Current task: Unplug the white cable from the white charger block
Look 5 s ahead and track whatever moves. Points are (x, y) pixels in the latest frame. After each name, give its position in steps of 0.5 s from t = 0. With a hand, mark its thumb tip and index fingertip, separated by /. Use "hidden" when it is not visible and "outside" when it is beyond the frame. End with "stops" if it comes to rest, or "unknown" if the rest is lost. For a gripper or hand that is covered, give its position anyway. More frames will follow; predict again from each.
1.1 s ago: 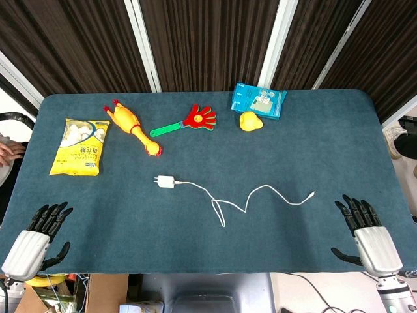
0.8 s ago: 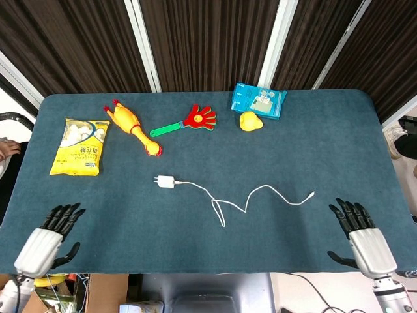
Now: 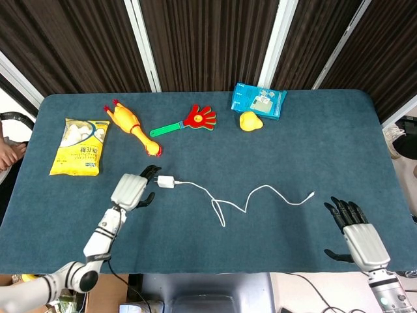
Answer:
white charger block: (165, 182) (165, 182) (166, 185) (167, 181) (163, 193) (146, 199) (146, 195) (149, 197) stops
white cable: (240, 202) (240, 202) (240, 203) (240, 201) (240, 206) (234, 207) (234, 206) (235, 208) stops
left robot hand: (154, 193)/(161, 168) (164, 190)/(171, 174) (167, 190)/(171, 178) (169, 187)/(172, 175) (164, 198)/(166, 187) (146, 205)/(149, 193) (147, 201)/(149, 189) (150, 202)/(153, 190) (155, 203)/(157, 191) stops
right robot hand: (324, 250)/(324, 203) (328, 247)/(328, 200) (326, 248)/(327, 202) (326, 249)/(327, 202) (292, 230)/(289, 195) (237, 210)/(235, 186) (186, 210)/(187, 193) (172, 201)/(174, 187) (165, 200)/(167, 190) (164, 198)/(165, 192) (163, 199)/(164, 193)

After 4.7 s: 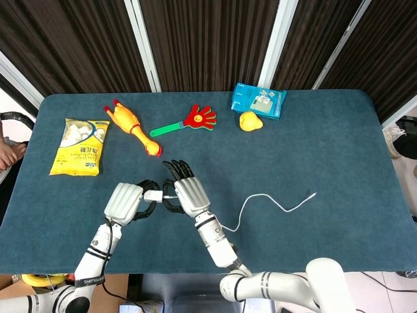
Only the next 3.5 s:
white cable: (236, 210) (236, 209) (238, 210) (245, 212) (253, 211) (253, 208) stops
left robot hand: (154, 202)/(157, 189) (154, 200)/(157, 187) (156, 198)/(158, 185) (152, 195)/(154, 183) (152, 199)/(154, 187) (148, 200)/(152, 177) (111, 213)/(115, 182) (67, 233)/(68, 200)
right robot hand: (164, 200)/(165, 194) (163, 198)/(164, 193) (169, 196)/(171, 190) (193, 191)/(196, 186) (226, 188)/(228, 183) (240, 192)/(237, 168) (279, 216)/(278, 176) (330, 245)/(334, 200)

